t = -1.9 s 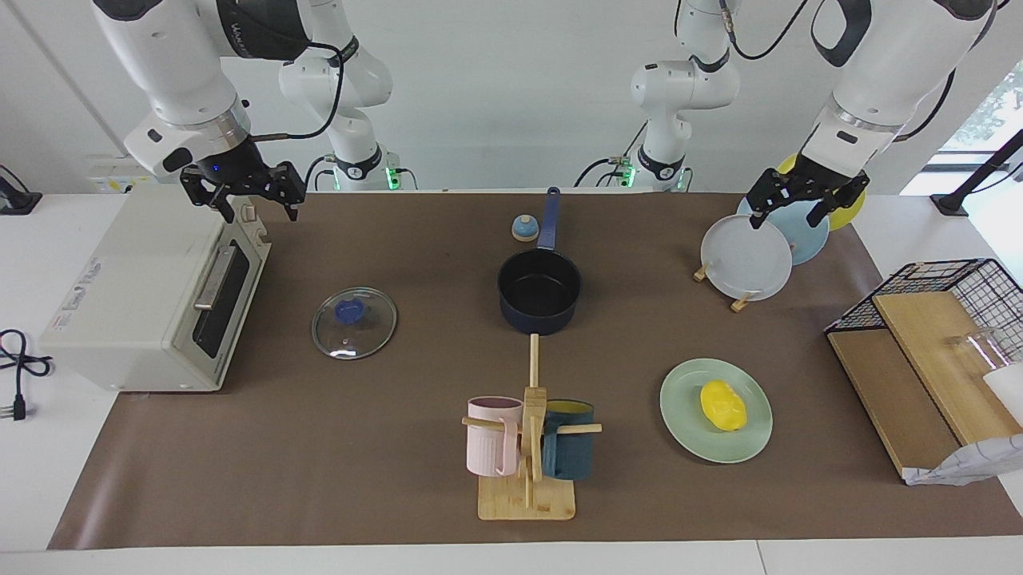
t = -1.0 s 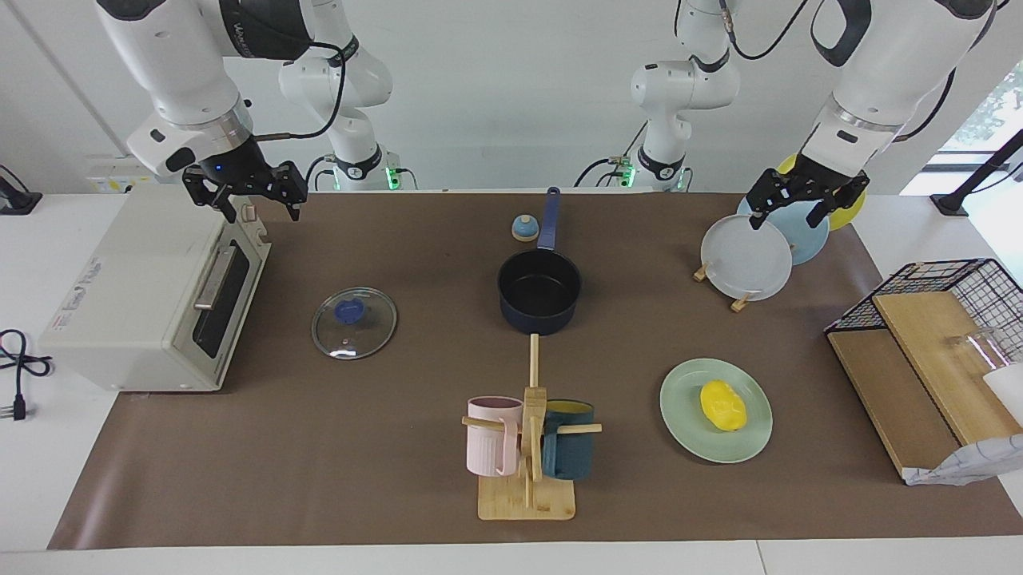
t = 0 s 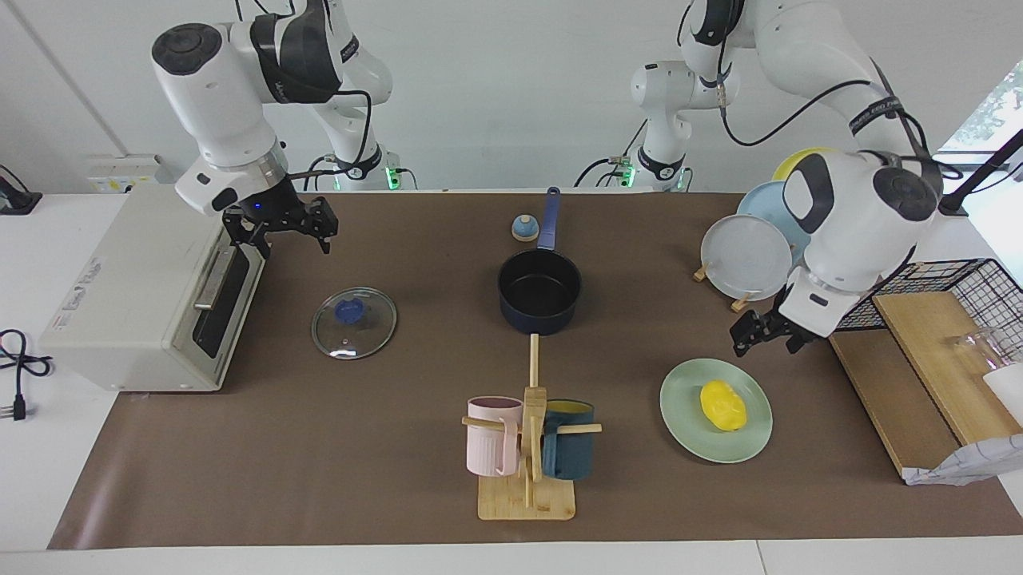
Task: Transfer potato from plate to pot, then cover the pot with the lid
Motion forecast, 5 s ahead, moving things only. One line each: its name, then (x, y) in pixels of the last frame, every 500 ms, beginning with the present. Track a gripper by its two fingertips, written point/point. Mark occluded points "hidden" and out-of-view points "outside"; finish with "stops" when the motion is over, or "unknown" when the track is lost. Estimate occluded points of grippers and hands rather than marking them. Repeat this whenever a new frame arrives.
yellow potato: (723, 406) (723, 406) (723, 406) (724, 408) (727, 410) (741, 390) (655, 280) (559, 268) (546, 285) (547, 295) (547, 295)
glass lid with blue knob: (353, 323) (353, 323) (353, 323) (353, 323) (353, 323) (353, 323) (353, 323) (353, 323) (346, 305) (356, 272) (370, 271)
robot's left gripper: (742, 350)/(790, 347) (721, 410)/(766, 404) (713, 411)/(757, 405) (708, 412)/(751, 404) (707, 414)/(747, 407) (724, 403)/(755, 398) (643, 274)/(677, 268) (531, 273)/(561, 269) (528, 289)/(556, 285) (530, 300)/(557, 296) (543, 289)/(586, 283)
robot's right gripper: (269, 254)/(324, 249) (322, 301)/(370, 294) (330, 318)/(374, 310) (325, 326)/(369, 318) (331, 326)/(366, 320) (334, 326)/(366, 320) (332, 324)/(367, 318) (336, 322)/(366, 317) (329, 310)/(361, 304) (339, 268)/(374, 261) (352, 268)/(386, 261)

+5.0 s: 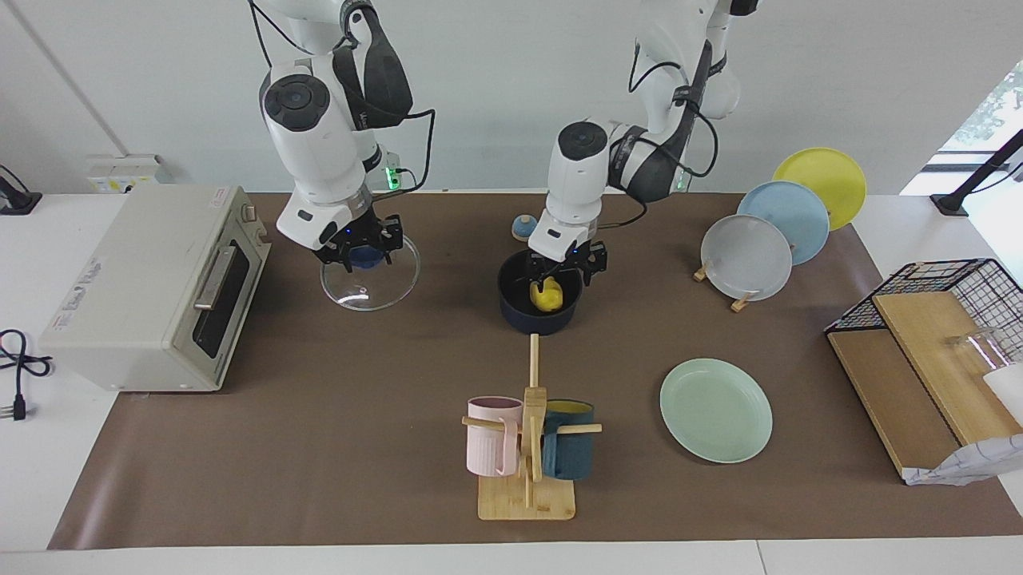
glass lid with blue knob: (369, 272) (418, 261) (503, 248) (543, 258) (540, 273) stops
robot's left gripper: (541, 290)/(584, 284) (651, 241)/(702, 236) (760, 213)/(814, 212) (760, 204)/(814, 203) (760, 200)/(814, 199) (764, 198)/(820, 198) stops
robot's right gripper: (351, 268)/(386, 261) (396, 259)/(430, 255) (499, 241)/(532, 240) (529, 254)/(561, 253) (527, 268)/(557, 267) (525, 272)/(555, 271) (525, 274)/(556, 273) (527, 277)/(557, 276) (527, 279)/(558, 278) (519, 278)/(563, 277) (471, 265)/(522, 267)

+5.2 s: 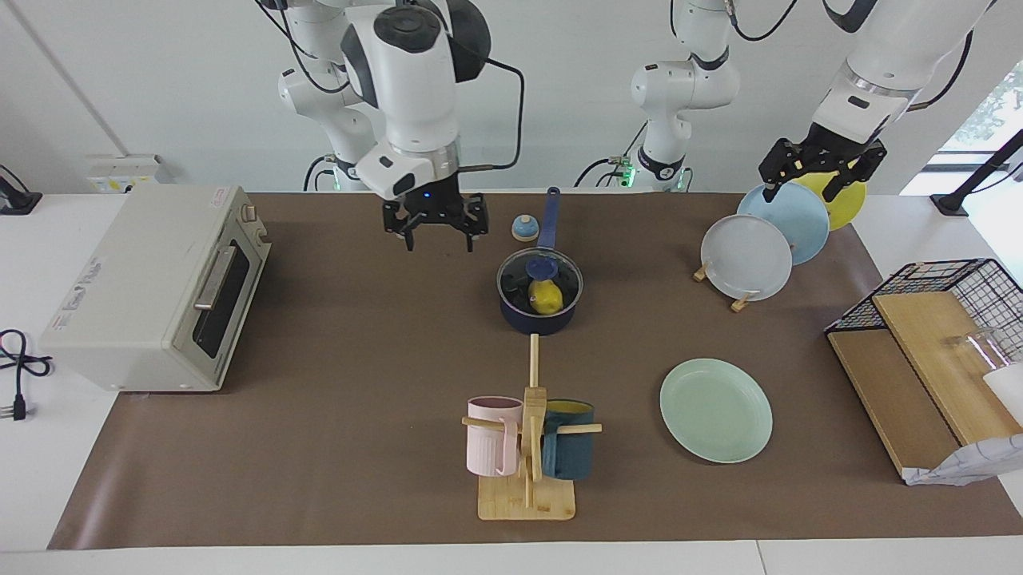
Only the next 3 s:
robot's right gripper: (415, 248)/(469, 250) (283, 225)/(342, 225) (231, 221)/(291, 221) (220, 217)/(279, 218) (213, 215)/(272, 216) (206, 210)/(265, 211) (218, 211)/(277, 211)

